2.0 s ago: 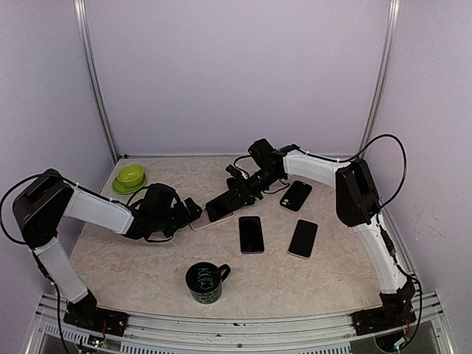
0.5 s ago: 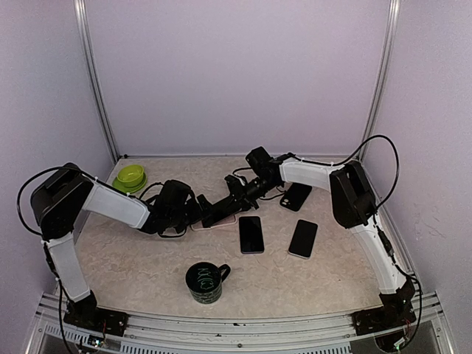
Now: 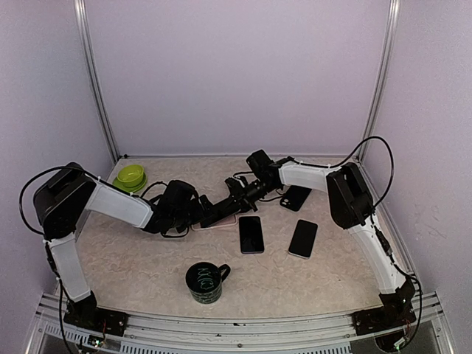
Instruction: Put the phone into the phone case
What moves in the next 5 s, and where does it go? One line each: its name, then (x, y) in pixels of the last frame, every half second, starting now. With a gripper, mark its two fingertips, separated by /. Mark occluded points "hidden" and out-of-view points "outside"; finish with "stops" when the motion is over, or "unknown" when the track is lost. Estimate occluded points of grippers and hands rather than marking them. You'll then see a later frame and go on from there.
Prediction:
robot's left gripper: (190, 220)/(212, 207) (191, 220)/(214, 207) (191, 220)/(214, 208) (192, 220)/(214, 208) (192, 222)/(213, 208) (191, 224)/(211, 209) (192, 225)/(211, 210) (193, 227)/(211, 215) (186, 228)/(204, 215) (186, 226)/(204, 213) (198, 217)/(211, 206)
robot's right gripper: (222, 213)/(223, 214) (221, 215)/(222, 215) (219, 215)/(220, 216) (217, 217)/(218, 218) (217, 218)/(217, 219) (217, 218)/(217, 219) (217, 218)/(217, 219) (217, 218)/(218, 219) (216, 220)/(216, 221) (212, 215)/(213, 216) (215, 216)/(215, 217)

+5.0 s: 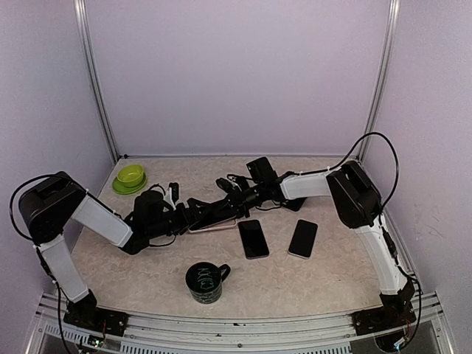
black phone: (212, 214) (212, 212) (212, 210) (212, 209) (212, 209) (212, 209) (211, 207) (212, 209) (212, 207) (208, 205) (203, 207)
pale pink phone case: (211, 219) (212, 216) (212, 214) (212, 212) (211, 211) (211, 212) (210, 209) (212, 209) (210, 207) (206, 205) (202, 207)
robot's left gripper: (197, 217)/(211, 206) (203, 214)/(212, 205) (205, 213)/(209, 208) (206, 210)/(208, 208) (206, 209)/(208, 207) (206, 210)/(208, 208) (207, 208)/(208, 206) (208, 207)/(210, 206) (208, 205)/(210, 204) (203, 201)/(205, 201) (201, 203)/(203, 203)
robot's right gripper: (214, 216)/(215, 216) (216, 213)/(216, 214) (216, 212)/(216, 213) (216, 211)/(216, 212) (216, 210)/(216, 211) (216, 211)/(217, 213) (219, 207)/(219, 210) (222, 206)/(223, 208) (222, 203)/(222, 206) (220, 200)/(218, 202) (221, 200)/(221, 201)

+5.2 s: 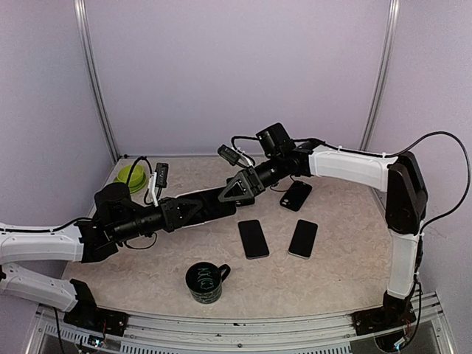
black phone: (202, 207) (198, 213) (192, 213) (187, 211) (177, 198) (169, 196) (166, 190) (167, 190) (166, 192) stops
pale pink phone case: (201, 207) (197, 213) (192, 213) (186, 211) (177, 198) (169, 196) (166, 190) (166, 190) (166, 192) stops
robot's left gripper: (199, 203)/(201, 203) (196, 209)/(198, 209) (194, 206)/(196, 207) (185, 206)/(187, 208) (174, 194)/(176, 196) (165, 193)/(167, 194) (163, 185)/(166, 186) stops
robot's right gripper: (221, 199)/(221, 199) (221, 200)/(223, 200) (228, 193)/(230, 190) (229, 184)/(231, 177) (224, 185)/(225, 178) (224, 179)/(223, 173) (228, 173)/(226, 168) (231, 177)/(229, 172) (233, 177)/(231, 171) (235, 178)/(232, 172) (237, 178)/(234, 172)

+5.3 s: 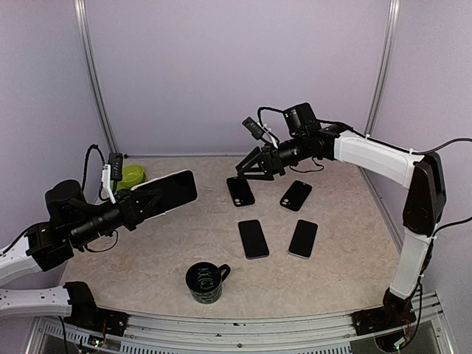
black phone: (162, 195) (163, 201) (164, 206) (172, 210) (175, 215) (176, 218) (174, 217) (169, 213) (170, 217) (173, 222) (175, 223)
pale pink phone case: (162, 195) (162, 200) (164, 206) (171, 210) (174, 215) (175, 218) (174, 217) (169, 213) (170, 217) (173, 222) (175, 223)
robot's left gripper: (158, 191)/(160, 192) (155, 194)/(156, 195) (159, 203)/(160, 204) (166, 205)/(167, 207) (169, 211)/(169, 213) (171, 213)/(171, 215) (168, 212)/(168, 214) (163, 208)/(164, 210) (167, 213)/(168, 215) (170, 216)/(170, 218) (171, 217)/(172, 219)
robot's right gripper: (240, 175)/(239, 169) (242, 178)/(240, 174) (234, 188)/(227, 184) (227, 203)/(214, 198) (221, 216)/(207, 211) (216, 220)/(204, 217) (209, 217)/(205, 216) (199, 208)/(198, 207) (198, 214)/(195, 210) (196, 207)/(195, 205) (197, 208)/(197, 207)

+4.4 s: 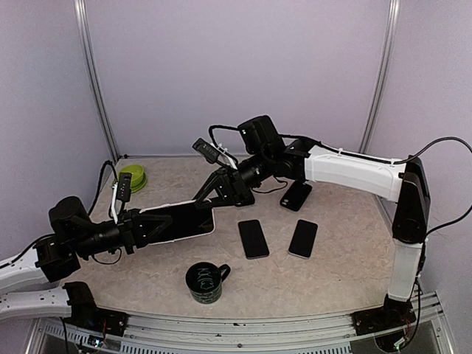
black phone: (173, 222) (175, 223) (177, 227) (176, 225) (175, 223) (175, 223) (170, 211) (170, 209) (171, 209) (176, 212) (174, 209)
pale pink phone case: (173, 222) (175, 223) (177, 227) (176, 225) (175, 223) (175, 223) (170, 211) (170, 209) (171, 209) (176, 212) (174, 209)
robot's left gripper: (170, 216)/(170, 217) (171, 217)/(172, 219) (173, 220)/(174, 222) (172, 218)/(172, 220) (170, 217)/(171, 218) (172, 219)/(174, 219) (164, 207)/(165, 208) (164, 205)/(165, 205) (165, 203)/(165, 203) (169, 208)/(170, 209) (169, 208)/(169, 209)
robot's right gripper: (196, 206)/(194, 204) (197, 208)/(197, 207) (204, 211)/(203, 210) (229, 187)/(222, 186) (226, 191)/(220, 184) (220, 223)/(217, 193) (215, 219)/(214, 198) (205, 226)/(205, 222) (205, 216)/(205, 216) (215, 224)/(214, 222) (228, 225)/(225, 220)

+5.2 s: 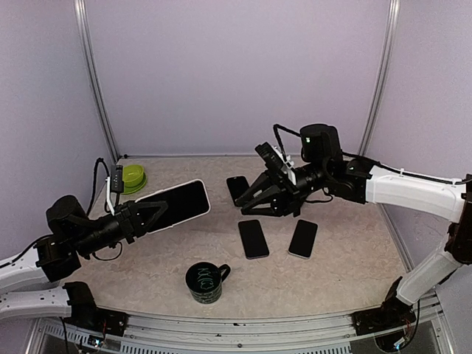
black phone: (171, 206) (175, 216) (178, 220) (181, 220) (183, 221) (184, 222) (187, 224) (193, 223) (200, 207) (211, 187) (217, 183)
pale pink phone case: (171, 206) (175, 216) (178, 220) (181, 220) (183, 221) (184, 222) (187, 224) (193, 223) (200, 207) (211, 187) (217, 183)
robot's left gripper: (165, 203)/(166, 203) (171, 212)/(172, 212) (173, 216)/(175, 216) (176, 217)/(177, 217) (179, 217)/(180, 217) (180, 218)/(181, 218) (178, 218)/(181, 218) (153, 199)/(157, 198) (139, 194)/(144, 191) (134, 199)/(140, 194) (135, 203)/(141, 198)
robot's right gripper: (242, 212)/(238, 206) (244, 218)/(238, 187) (215, 242)/(212, 202) (193, 245)/(191, 202) (181, 242)/(180, 200) (180, 241)/(178, 206) (181, 240)/(178, 208) (185, 240)/(184, 208) (192, 226)/(197, 196) (192, 192)/(207, 170) (232, 186)/(248, 170)

